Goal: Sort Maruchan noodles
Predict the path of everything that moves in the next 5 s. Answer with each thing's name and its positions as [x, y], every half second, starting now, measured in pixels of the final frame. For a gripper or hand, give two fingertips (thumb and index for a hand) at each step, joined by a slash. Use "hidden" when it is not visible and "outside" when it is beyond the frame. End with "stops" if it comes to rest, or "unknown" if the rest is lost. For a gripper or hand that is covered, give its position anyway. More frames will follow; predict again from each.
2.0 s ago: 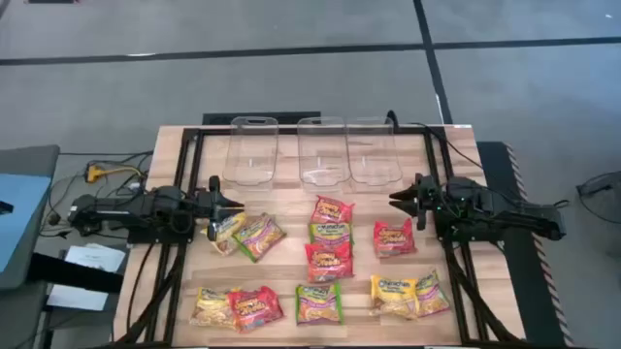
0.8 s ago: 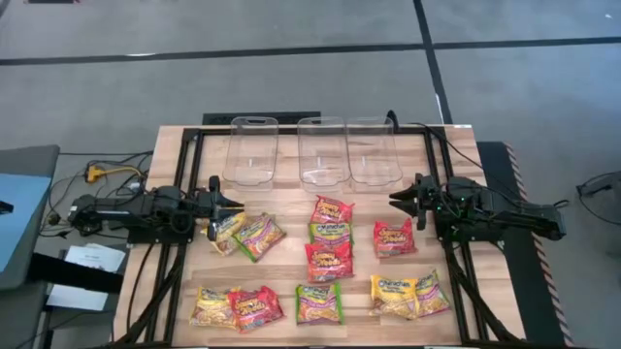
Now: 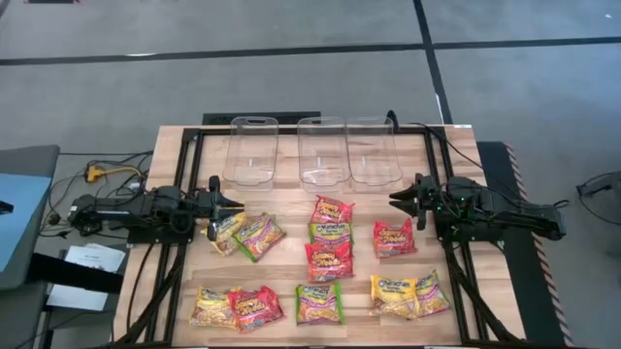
robot's right gripper: [388, 202]/[389, 195] [388, 202]/[389, 195] [388, 201]/[389, 194] [388, 201]/[389, 193] [391, 193]/[391, 185] [423, 173]/[422, 164] [452, 164]/[452, 145] [439, 155]/[442, 136] [406, 171]/[408, 158] [392, 198]/[395, 186] [388, 215]/[393, 204]

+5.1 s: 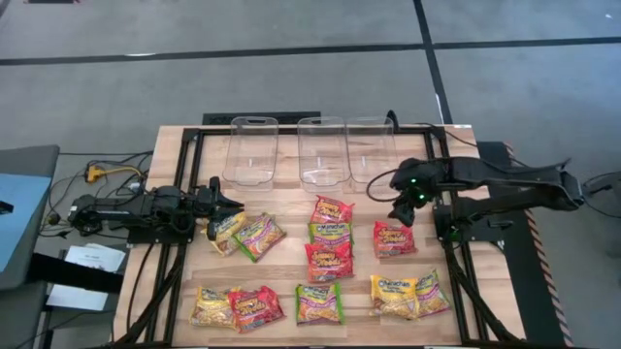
red noodle packet: [394, 238] [394, 238] [394, 238] [396, 241] [386, 215] [374, 182] [365, 150] [368, 122] [369, 120] [369, 134] [368, 141]
robot's right gripper: [387, 217]/[392, 206] [390, 228]/[397, 217] [393, 238]/[398, 225] [397, 239]/[399, 235] [394, 232]/[394, 232] [373, 199]/[373, 199] [374, 142]/[374, 142] [377, 110]/[377, 110] [371, 124]/[371, 124] [371, 137]/[371, 136] [368, 137]/[369, 134]

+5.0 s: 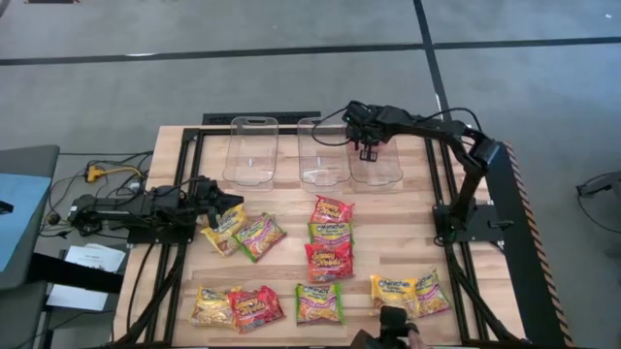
hand on the right: [400, 346]/[411, 332] [400, 347]/[417, 330] [411, 347]/[429, 339] outside outside outside outside outside outside outside outside
robot's left gripper: [244, 199]/[244, 201] [244, 199]/[244, 201] [242, 194]/[242, 196] [227, 177]/[227, 181] [208, 157]/[210, 170] [211, 153]/[213, 166] [239, 177]/[242, 189] [244, 195]/[249, 204] [249, 208]/[255, 216] [255, 222]/[261, 230] [255, 228]/[261, 235]
robot's right gripper: [368, 137]/[369, 134] [371, 137]/[374, 128] [377, 131]/[381, 122] [373, 127]/[378, 117] [362, 119]/[369, 109] [336, 120]/[344, 109] [319, 128]/[327, 115] [318, 137]/[324, 124] [318, 139]/[325, 126] [320, 146]/[326, 132] [320, 146]/[326, 132]

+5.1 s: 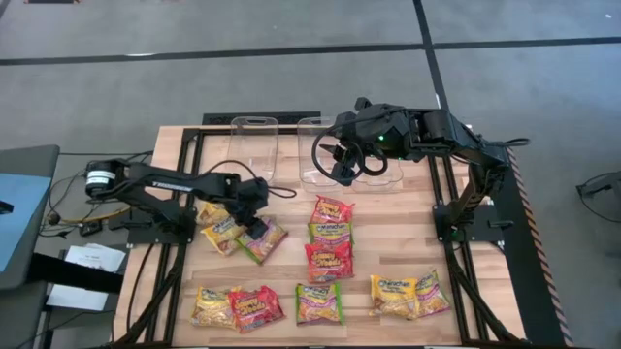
green and pink noodle packet: [262, 239] [264, 240] [266, 237] [266, 220] [262, 182] [258, 139] [257, 135] [255, 139] stops
robot's left gripper: [255, 229]/[262, 235] [260, 233]/[261, 235] [264, 230]/[264, 230] [262, 213]/[262, 213] [254, 170]/[254, 170] [252, 129]/[252, 129] [249, 129]/[249, 129] [254, 131]/[254, 131] [255, 131]/[255, 132] [252, 129]/[252, 133] [255, 138]/[256, 142]
robot's right gripper: [320, 146]/[326, 132] [320, 146]/[326, 132] [321, 145]/[326, 132] [321, 145]/[326, 132] [321, 145]/[326, 132] [321, 145]/[326, 132] [323, 136]/[328, 122] [327, 122]/[333, 109] [328, 119]/[334, 106] [328, 120]/[334, 107] [337, 142]/[342, 130]

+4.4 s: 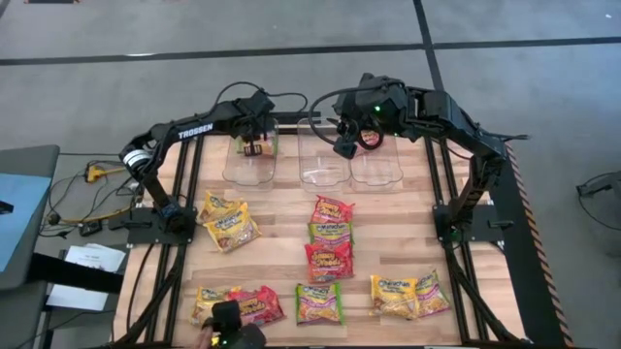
yellow noodle packet: [394, 297] [394, 297] [394, 297] [394, 297] [394, 297] [394, 297] [394, 297] [394, 297] [394, 297] [389, 290] [376, 259]
robot's left gripper: [253, 128]/[254, 132] [251, 136]/[252, 139] [260, 143]/[261, 147] [250, 158]/[250, 161] [238, 162]/[239, 165] [238, 168]/[239, 171] stops
robot's right gripper: [328, 119]/[334, 106] [333, 132]/[338, 120] [349, 194]/[354, 180] [369, 249]/[372, 234] [393, 270]/[394, 256] [398, 284]/[397, 270] [396, 290]/[396, 277] [394, 294]/[395, 281] [394, 290]/[394, 285] [390, 281]/[390, 281] [382, 251]/[382, 250]

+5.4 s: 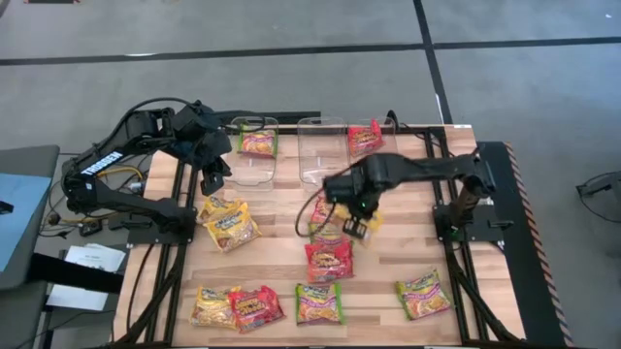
yellow noodle packet: [356, 221] [340, 169] [323, 119] [320, 112] [320, 126] [321, 132] stops
robot's left gripper: [230, 170]/[231, 174] [230, 170]/[231, 174] [233, 168]/[234, 171] [233, 164]/[234, 167] [233, 160]/[234, 163] [232, 159]/[234, 163] [233, 159]/[234, 163] [232, 158]/[235, 163] [226, 150]/[234, 161] [231, 161]/[238, 173] [243, 176]/[245, 190]
robot's right gripper: [361, 213]/[361, 213] [344, 163]/[344, 163] [329, 114]/[329, 114] [324, 105]/[324, 105] [324, 124]/[324, 124] [325, 133]/[325, 132] [326, 133]/[325, 128] [324, 125]/[323, 117] [316, 90]/[318, 81] [336, 73]/[341, 64] [342, 99]/[349, 89]

